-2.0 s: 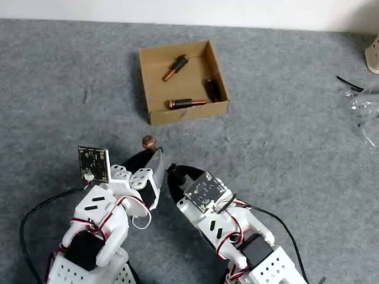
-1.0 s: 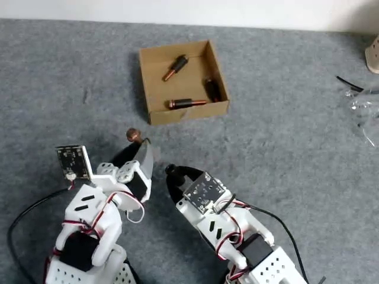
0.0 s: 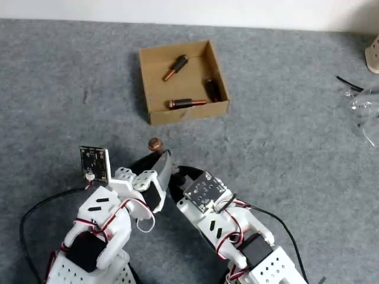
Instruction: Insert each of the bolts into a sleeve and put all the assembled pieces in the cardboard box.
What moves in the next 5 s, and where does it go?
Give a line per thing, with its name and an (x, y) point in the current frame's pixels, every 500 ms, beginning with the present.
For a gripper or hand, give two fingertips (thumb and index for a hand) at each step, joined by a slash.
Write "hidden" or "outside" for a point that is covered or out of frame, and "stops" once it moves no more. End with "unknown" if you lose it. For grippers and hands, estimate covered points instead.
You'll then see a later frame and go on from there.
copper bolt: (162, 152) (168, 157) (173, 162) (174, 163) (181, 168) (183, 171) (183, 171) (186, 166) (192, 160) (192, 146) (194, 111)
black sleeve: (178, 176) (180, 176) (183, 174) (184, 174) (185, 173) (185, 173) (183, 173) (187, 168) (192, 162) (193, 148) (194, 113)
left gripper: (159, 153)/(168, 150) (165, 157)/(174, 155) (170, 161)/(179, 160) (171, 162)/(180, 160) (171, 162)/(185, 163) (168, 158)/(183, 160) (143, 145)/(157, 143) (127, 141)/(130, 141) stops
right gripper: (169, 175)/(178, 166) (171, 174)/(180, 166) (175, 173)/(182, 165) (175, 173)/(183, 165) (177, 170)/(186, 162) (177, 170)/(186, 162) (175, 170)/(185, 162) (178, 166)/(189, 158) (184, 159)/(194, 151) (184, 145)/(196, 137) (187, 110)/(198, 103)

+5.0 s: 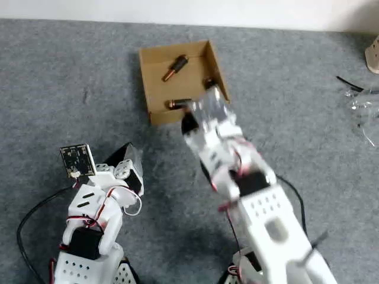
copper bolt: (192, 114) (209, 72) (209, 69) (201, 72) (189, 88) (184, 95) stops
black sleeve: (193, 116) (209, 73) (209, 70) (201, 72) (186, 87) (179, 93) stops
right gripper: (186, 114)/(197, 106) (203, 71)/(214, 66) (203, 67)/(215, 63) (198, 68)/(212, 64) (205, 62)/(227, 57) (203, 60)/(230, 54) (205, 70)/(237, 62) (218, 88)/(257, 78) (231, 106)/(277, 94) (226, 140)/(268, 128) (229, 150)/(262, 144)
hand on the right: outside outside (242, 272)/(256, 266) (240, 278)/(245, 262) outside outside outside outside outside outside outside

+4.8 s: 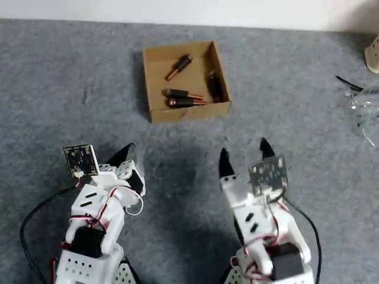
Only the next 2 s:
left gripper: (130, 144)/(134, 144) (123, 157)/(126, 157) (111, 181)/(115, 181) (106, 191)/(110, 191) (106, 191)/(110, 191)
right gripper: (224, 148)/(263, 138) (239, 154)/(261, 157) (248, 183)/(258, 183) (251, 194)/(257, 193) (251, 194)/(257, 193)

